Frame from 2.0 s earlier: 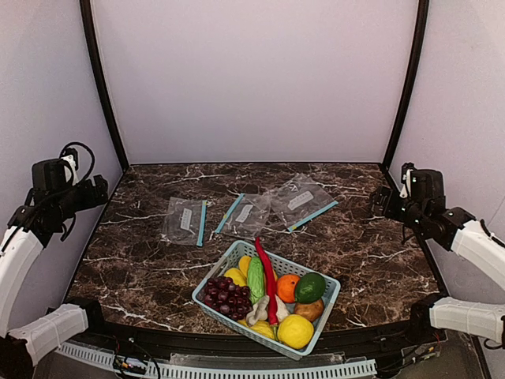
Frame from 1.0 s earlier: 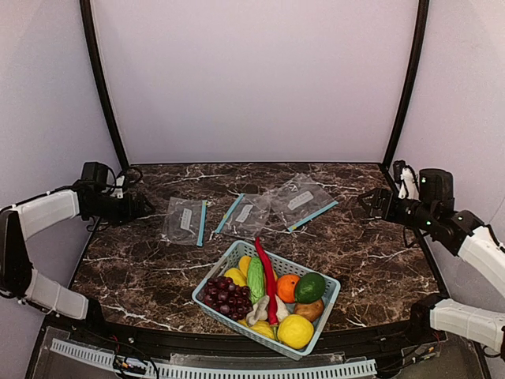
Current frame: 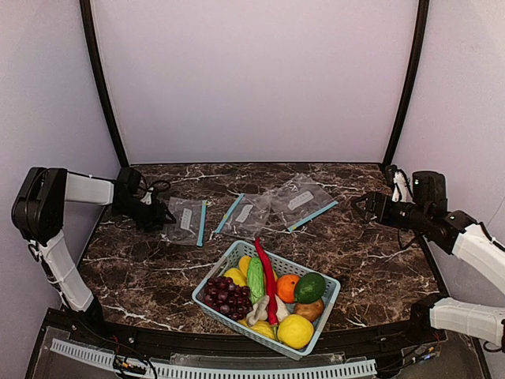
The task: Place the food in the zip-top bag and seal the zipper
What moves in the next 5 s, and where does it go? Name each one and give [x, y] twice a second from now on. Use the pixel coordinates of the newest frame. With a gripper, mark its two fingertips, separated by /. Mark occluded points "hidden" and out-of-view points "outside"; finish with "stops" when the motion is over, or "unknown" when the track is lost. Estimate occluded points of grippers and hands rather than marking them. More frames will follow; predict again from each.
clear zip-top bag with blue zipper: [185, 221] [181, 208] [199, 161] [231, 183] [235, 187] [242, 189] [254, 192] [274, 203] [257, 231] [250, 235] [249, 234]
robot's left gripper: [165, 227]/[175, 221] [170, 208]/[170, 208] [180, 169]/[180, 169] [203, 188]/[203, 188] [206, 192]/[206, 192] [208, 195]/[208, 195] [205, 181]/[209, 191] [217, 149]/[226, 170] [259, 175]/[262, 191] [265, 195]/[266, 198] [265, 198]/[265, 198]
robot's right gripper: [352, 202]/[374, 209] [350, 201]/[369, 209] [325, 189]/[337, 195] [290, 166]/[292, 167] [279, 158]/[280, 158] [278, 158]/[278, 158] [285, 160]/[285, 160] [294, 174]/[294, 174] [274, 202]/[274, 201] [268, 205]/[268, 204] [267, 206]/[267, 205]

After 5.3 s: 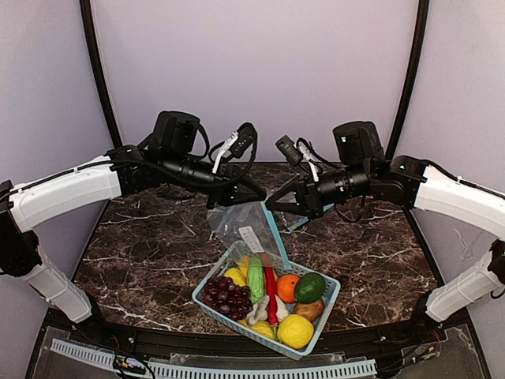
clear zip-top bag with blue zipper: [249, 233] [248, 230] [246, 227] [242, 219] [235, 213] [230, 210] [227, 209] [226, 216] [227, 226] stops
robot's left gripper: [265, 197]/[265, 197] [264, 193]/[264, 193] [259, 186]/[259, 186] [252, 178]/[252, 178] [240, 166]/[240, 166] [234, 162]/[234, 162] [232, 160]/[232, 161] [233, 176]/[233, 176] [236, 186]/[236, 187] [237, 189]/[237, 189] [237, 191]/[237, 191]
robot's right gripper: [268, 205]/[268, 204] [267, 202]/[267, 201] [265, 200]/[265, 199] [264, 206]/[265, 205] [266, 219]/[266, 218] [268, 232]/[269, 232] [269, 236]/[269, 235] [268, 237]/[273, 231] [263, 219]/[269, 212] [255, 230]/[260, 225] [253, 227]/[254, 225]

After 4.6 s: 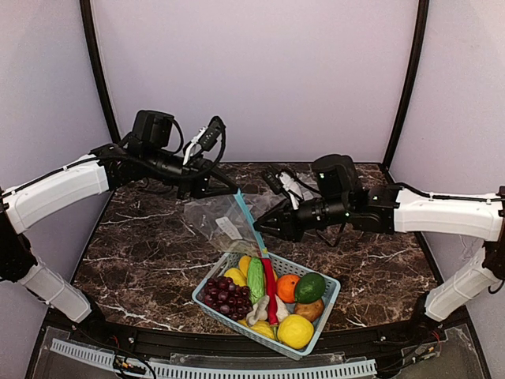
clear zip-top bag with blue zipper: [226, 224] [224, 225] [223, 225] [228, 216] [231, 211] [234, 210] [236, 209] [238, 207] [241, 207] [244, 206] [236, 196]
robot's left gripper: [237, 190]/[237, 190] [237, 191]/[237, 191] [238, 192]/[238, 192] [236, 182]/[239, 195] [223, 171]/[237, 188] [236, 194]/[250, 203] [236, 194]/[247, 200] [233, 195]/[241, 199] [237, 197]/[237, 198] [233, 194]/[233, 195] [227, 186]/[227, 186]
robot's right gripper: [254, 228]/[258, 224] [252, 227]/[253, 225] [249, 228]/[250, 227] [249, 221]/[249, 221] [249, 214]/[249, 214] [245, 212]/[245, 212] [245, 210]/[246, 210] [247, 210]/[248, 210] [258, 206]/[258, 206] [272, 204]/[273, 204] [254, 213]/[275, 209]

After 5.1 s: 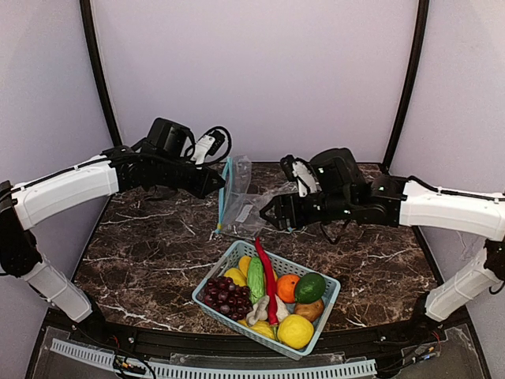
clear zip-top bag with blue zipper: [234, 193] [222, 193] [228, 195] [235, 199] [243, 202] [243, 221] [243, 226] [245, 228] [249, 228] [245, 230] [242, 229]
green avocado: [309, 288] [309, 288] [308, 279] [305, 252] [302, 224] [287, 186] [270, 195] [263, 202] [266, 202] [263, 206] [260, 219]
robot's left gripper: [223, 184]/[223, 184] [216, 184]/[216, 184] [216, 184]/[216, 184] [216, 184]/[216, 184] [221, 169]/[222, 169] [249, 214]/[249, 214] [254, 219]/[255, 219] [256, 214]/[256, 214] [255, 214]/[255, 214] [250, 218]/[250, 218] [242, 221]/[242, 221]
robot's right gripper: [261, 214]/[283, 210] [299, 264]/[324, 265] [297, 284]/[326, 288] [297, 286]/[321, 289] [300, 236]/[322, 238] [274, 188]/[291, 183] [247, 203]/[263, 195] [253, 207]/[268, 201] [255, 205]/[272, 199] [252, 210]/[270, 203] [248, 220]/[267, 212]

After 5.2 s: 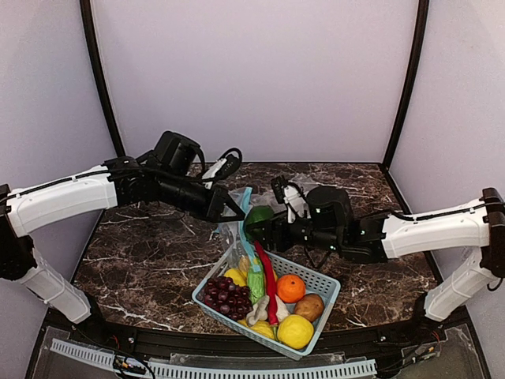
clear zip-top bag with blue zipper: [241, 229] [240, 226] [242, 224] [243, 224] [241, 224] [239, 223] [238, 223] [238, 223] [238, 220] [232, 219] [230, 219]
green avocado: [259, 223] [262, 233] [280, 270] [280, 278] [283, 286] [290, 298] stops
robot's left gripper: [243, 217]/[243, 217] [239, 214]/[239, 215] [229, 216]/[229, 216] [228, 216]/[228, 216] [229, 215]/[229, 215] [227, 215]/[227, 215] [225, 213]/[225, 213] [223, 212]/[224, 212] [220, 213]/[221, 213] [207, 217]/[207, 217] [195, 211]/[211, 217]
robot's right gripper: [248, 228]/[267, 220] [249, 234]/[268, 225] [270, 278]/[291, 266] [255, 238]/[282, 230] [230, 234]/[249, 229] [227, 226]/[245, 223] [222, 227]/[245, 222] [223, 228]/[242, 224] [228, 227]/[246, 222] [249, 220]/[250, 220] [239, 218]/[239, 217]

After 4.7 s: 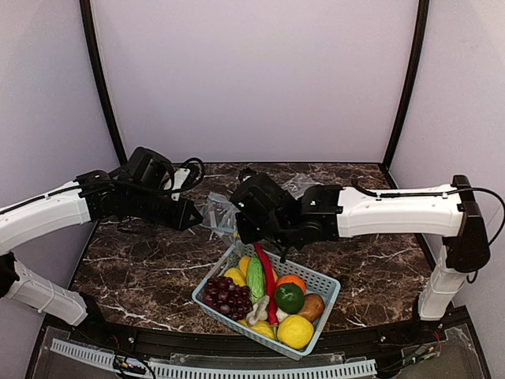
clear zip-top bag with blue zipper: [228, 219] [232, 219] [236, 220] [234, 221] [233, 223] [231, 228] [230, 234] [232, 235] [235, 235] stops
robot's left gripper: [200, 219]/[201, 219] [195, 178]/[219, 189] [198, 184]/[219, 200] [203, 187]/[215, 197] [205, 187]/[212, 195] [201, 188]/[209, 201] [208, 194]/[211, 201] [199, 194]/[213, 216] [204, 200]/[215, 214] [207, 202]/[213, 211] [210, 212]/[210, 213]
robot's right gripper: [248, 217]/[248, 217] [236, 219]/[237, 219] [235, 220]/[235, 220] [231, 223]/[232, 223] [228, 228]/[228, 228] [222, 235]/[222, 235] [220, 243]/[221, 243] [227, 234]/[228, 233] [226, 236]/[227, 235] [222, 242]/[223, 242] [230, 239]/[230, 239]

